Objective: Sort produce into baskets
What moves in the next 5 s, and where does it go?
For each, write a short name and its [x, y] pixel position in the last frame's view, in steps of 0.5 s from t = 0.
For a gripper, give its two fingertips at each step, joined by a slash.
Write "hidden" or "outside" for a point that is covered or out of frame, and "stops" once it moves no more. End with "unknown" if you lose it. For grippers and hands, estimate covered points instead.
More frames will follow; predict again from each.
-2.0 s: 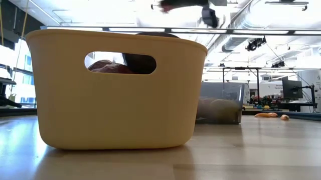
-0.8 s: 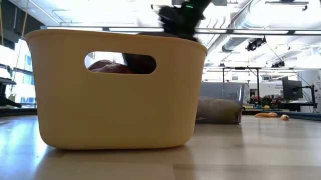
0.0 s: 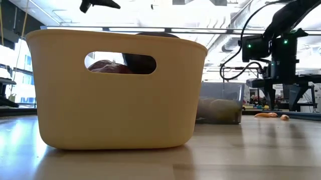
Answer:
robot's left gripper: [121, 2]/outside [123, 8]/outside outside outside outside [102, 0]/outside [63, 59]/[70, 58] [55, 93]/[61, 95] [52, 107]/[56, 109] [62, 99]/[63, 99] [100, 57]/[100, 57]
robot's right gripper: [272, 109]/[290, 108] [277, 119]/[294, 117] [257, 108]/[258, 108] [160, 60]/[160, 61] [104, 56]/[109, 66] [150, 59]/[155, 67] [193, 72]/[200, 83] [189, 65]/[194, 77] stops

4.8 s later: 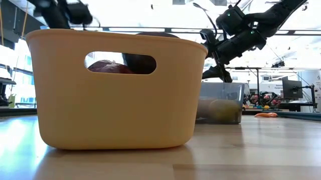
robot's left gripper: [85, 70]/[85, 70] [103, 61]/[103, 61] [101, 64]/[106, 60] [100, 65]/[106, 60] [100, 65]/[106, 60] [100, 65]/[106, 61] [100, 65]/[107, 61] [98, 33]/[103, 28] [93, 34]/[99, 28] [93, 35]/[99, 29] [90, 38]/[96, 33]
robot's right gripper: [189, 67]/[195, 78] [188, 66]/[195, 78] [188, 66]/[194, 78] [221, 80]/[230, 81] [247, 103]/[257, 103] [253, 116]/[262, 117] [259, 116]/[260, 117] [193, 82]/[193, 82] [134, 61]/[134, 61] [102, 61]/[107, 67] [164, 53]/[166, 66]

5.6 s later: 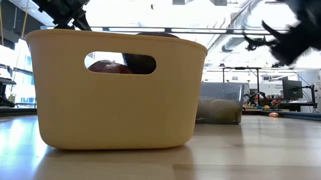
robot's left gripper: [90, 39]/[95, 33] [90, 39]/[95, 33] [90, 39]/[95, 34] [91, 38]/[96, 32] [91, 38]/[96, 32] [91, 38]/[97, 32] [93, 36]/[99, 30] [66, 78]/[76, 78] [56, 99]/[67, 99] [53, 107]/[64, 106] [65, 106]/[66, 106]
robot's right gripper: outside outside outside outside [175, 17]/[175, 17] [102, 51]/[105, 55] [129, 59]/[133, 66] [166, 57]/[169, 65] [170, 57]/[171, 65] [173, 60]/[174, 67] [176, 60]/[177, 66]

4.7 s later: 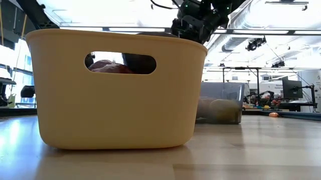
red pepper: hidden hidden [105, 52] [99, 59] [92, 66] [92, 62] hidden hidden hidden hidden hidden
robot's left gripper: [52, 109]/[63, 109] [89, 83]/[89, 83] [108, 49]/[108, 49] [93, 60]/[94, 59] [93, 63]/[94, 62] [99, 59]/[99, 59] [98, 60]/[100, 56] [81, 52]/[85, 43] outside outside outside
robot's right gripper: [173, 60]/[174, 67] [180, 55]/[181, 61] [181, 56]/[183, 62] [182, 55]/[183, 62] [164, 30]/[168, 43] outside/[162, 9] outside/[172, 0] outside/[194, 6] outside/[201, 13] [196, 9]/[201, 19] [196, 9]/[201, 19]

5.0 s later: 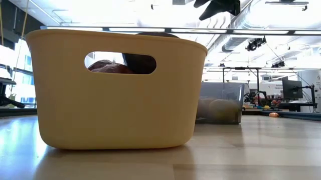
robot's left gripper: outside outside outside outside outside [98, 49]/[98, 49] [110, 48]/[111, 47] [108, 45]/[110, 42] [104, 44]/[106, 41] [125, 45]/[127, 43] [119, 55]/[122, 53]
robot's right gripper: [196, 9]/[201, 19] [196, 9]/[201, 19] [195, 10]/[200, 20] [196, 11]/[201, 20] [200, 10]/[205, 19] [210, 13]/[214, 22] [211, 16]/[216, 24] [211, 17]/[217, 25] [252, 68]/[266, 67] [267, 98]/[268, 98] [276, 103]/[276, 103]

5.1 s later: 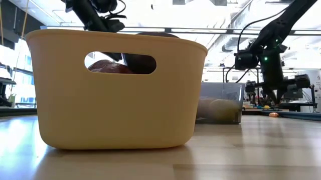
orange carrot with stem: [273, 115] [273, 115] [268, 115] [260, 114] [244, 116] [243, 117] [242, 117] [241, 118] [240, 117] [238, 113] [232, 96]
robot's left gripper: [119, 56]/[122, 54] [116, 58]/[118, 57] [116, 58]/[118, 57] [116, 58]/[118, 57] [116, 58]/[118, 57] [115, 58]/[118, 57] [115, 58]/[118, 57] [115, 58]/[118, 57] [115, 59]/[118, 57] [122, 50]/[124, 47] [112, 17]/[114, 13]
robot's right gripper: [278, 103]/[278, 103] [276, 111]/[276, 111] [271, 113]/[271, 113] [266, 116]/[266, 116] [248, 120]/[248, 120] [240, 99]/[240, 99] [233, 110]/[241, 113] [230, 113]/[238, 116] [227, 106]/[234, 107] [234, 118]/[237, 118] [212, 92]/[212, 92]

